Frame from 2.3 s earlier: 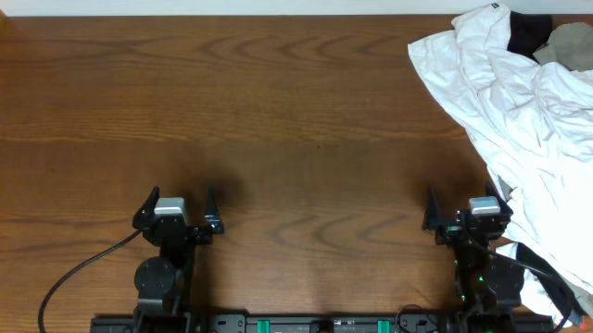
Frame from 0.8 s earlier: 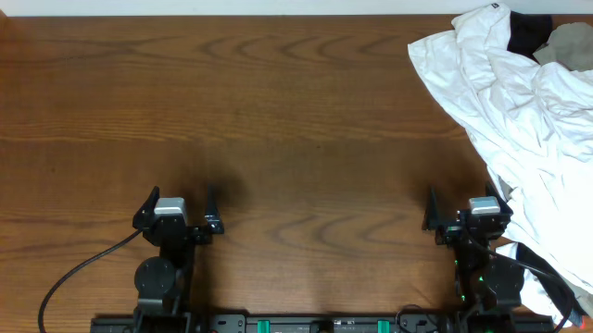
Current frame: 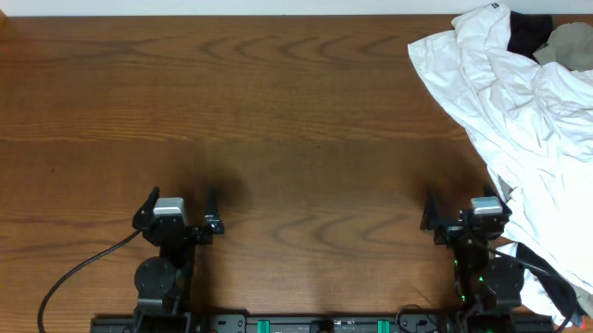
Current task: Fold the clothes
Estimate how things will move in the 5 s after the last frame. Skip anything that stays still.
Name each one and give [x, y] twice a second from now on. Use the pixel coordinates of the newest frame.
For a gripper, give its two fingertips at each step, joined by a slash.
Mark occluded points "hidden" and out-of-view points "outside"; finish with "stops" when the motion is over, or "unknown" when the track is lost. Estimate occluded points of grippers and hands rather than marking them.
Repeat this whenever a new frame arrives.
white t-shirt: [536, 131] [536, 131] [536, 131] [536, 131] [536, 131] [536, 131] [536, 131] [536, 131] [533, 126] [505, 109] [454, 109]
robot's left gripper: [160, 190]/[209, 188] [171, 200]/[217, 199] [174, 205]/[221, 201] [187, 206]/[232, 205] stops
robot's right gripper: [430, 187]/[481, 183] [437, 198]/[489, 198] [430, 205]/[480, 205] [487, 191]/[533, 222] [572, 228]/outside [585, 246]/outside [577, 256]/[587, 293] [574, 270]/[578, 290] [567, 244]/[567, 244] [476, 142]/[476, 142] [333, 141]/[333, 141]

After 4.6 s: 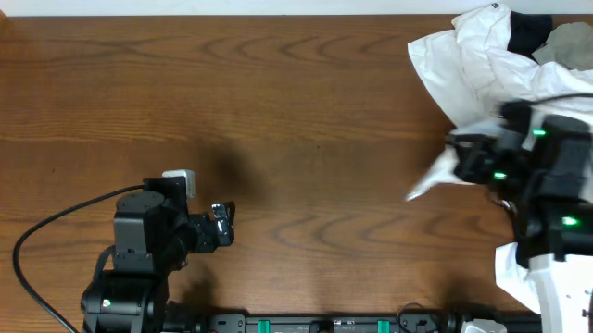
white t-shirt: [498, 105] [444, 112] [402, 124] [396, 125] [392, 125] [390, 125] [385, 126] [381, 126] [370, 129] [349, 135] [337, 139]
robot's right gripper: [445, 137]/[445, 137] [310, 144]/[310, 144] [255, 145]/[255, 145] [320, 111]/[366, 108] [432, 142]/[470, 153] [440, 159]/[472, 167] [419, 194]/[449, 200] [338, 209]/[364, 205] [296, 219]/[320, 211] [248, 252]/[267, 237] [254, 233]/[276, 221]

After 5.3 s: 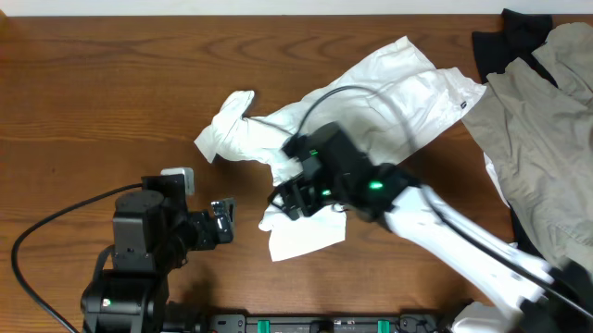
white t-shirt: [337, 139] [337, 139] [337, 139] [337, 139] [337, 139] [327, 142] [302, 149] [294, 152] [292, 153] [290, 154] [287, 155]
robot's left gripper: [189, 203]/[233, 201] [225, 220]/[262, 210] [248, 236]/[283, 218] [257, 225]/[283, 208] [273, 221]/[286, 214] [249, 227]/[250, 227] [187, 212]/[188, 212] [167, 212]/[168, 211] [169, 218]/[170, 217] [157, 218]/[158, 217] [156, 217]/[157, 217]
robot's right gripper: [273, 199]/[299, 183] [354, 176]/[390, 172] [361, 181]/[397, 177] [362, 183]/[399, 179] [365, 189]/[401, 185] [381, 190]/[418, 188] [399, 168]/[442, 172] [396, 170]/[432, 173] [394, 171]/[428, 174] [392, 177]/[427, 180] [398, 171]/[433, 175]

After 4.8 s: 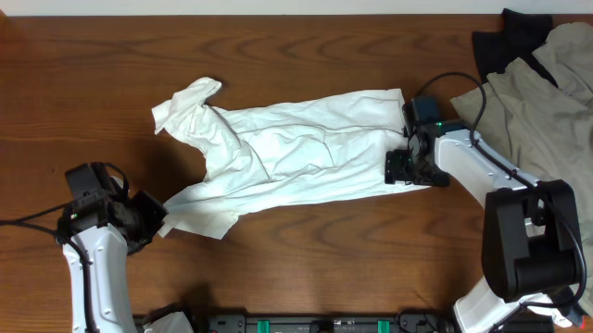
white t-shirt: [287, 155] [287, 155] [287, 155] [287, 155] [287, 155] [287, 155] [286, 155] [293, 147] [309, 142] [323, 153] [321, 144]
robot's left gripper: [156, 217]/[157, 217] [157, 217]/[157, 217] [157, 217]/[157, 217] [157, 217]/[157, 217] [157, 217]/[157, 217] [157, 217]/[157, 217] [159, 216]/[160, 216] [162, 184]/[163, 183] [148, 132]/[149, 132] [123, 115]/[124, 115] [127, 37]/[127, 37]
robot's right gripper: [392, 176]/[427, 179] [405, 167]/[440, 173] [408, 168]/[434, 174] [403, 179]/[423, 183] [394, 179]/[414, 183] [401, 180]/[406, 181] [405, 184]/[405, 184] [457, 132]/[457, 132] [527, 117]/[527, 117] outside [489, 56]/[489, 56]

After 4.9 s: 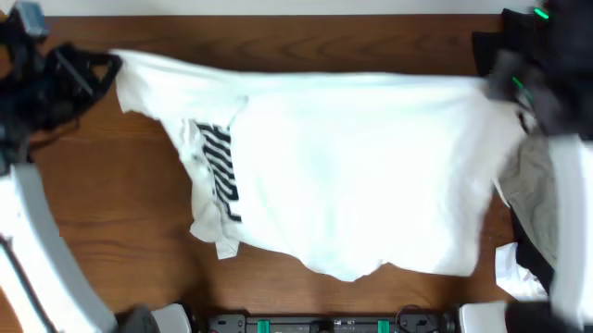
white t-shirt: [334, 163] [273, 67] [251, 27] [288, 72] [324, 116] [330, 126] stops
robot's left gripper: [120, 59]/[120, 58] outside [168, 50]/[169, 50] [219, 164]/[220, 164] [226, 214]/[226, 213] [215, 212]/[216, 212] [209, 225]/[210, 225] [208, 176]/[209, 176] [213, 149]/[214, 148] [218, 136]/[218, 136] [207, 130]/[229, 124]
robot's right gripper: [510, 70]/[510, 70] outside [546, 45]/[546, 45] [483, 153]/[483, 153] [473, 192]/[473, 192] [474, 194]/[474, 194] [473, 212]/[473, 212] [466, 159]/[466, 159] [457, 148]/[457, 148] [460, 137]/[460, 137] [452, 130]/[470, 133]

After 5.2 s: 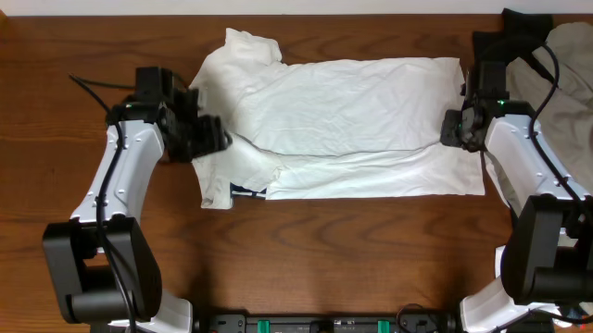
robot's left gripper: [209, 149]/[231, 142] [218, 204]/[227, 201] [208, 212]/[227, 206] [214, 201]/[215, 200] [191, 177]/[192, 177] [164, 150]/[165, 149] [159, 145]/[171, 142] [157, 151]/[168, 149] [192, 168]/[194, 168] [193, 183]/[194, 183] [193, 188]/[195, 187]
robot's right gripper: [452, 135]/[469, 138] [445, 162]/[459, 165] [445, 162]/[458, 164] [445, 161]/[458, 164] [445, 161]/[458, 163] [445, 160]/[458, 163] [445, 160]/[458, 163] [445, 160]/[458, 163] [445, 160]/[458, 163] [444, 161]/[458, 163] [442, 167]/[457, 170]

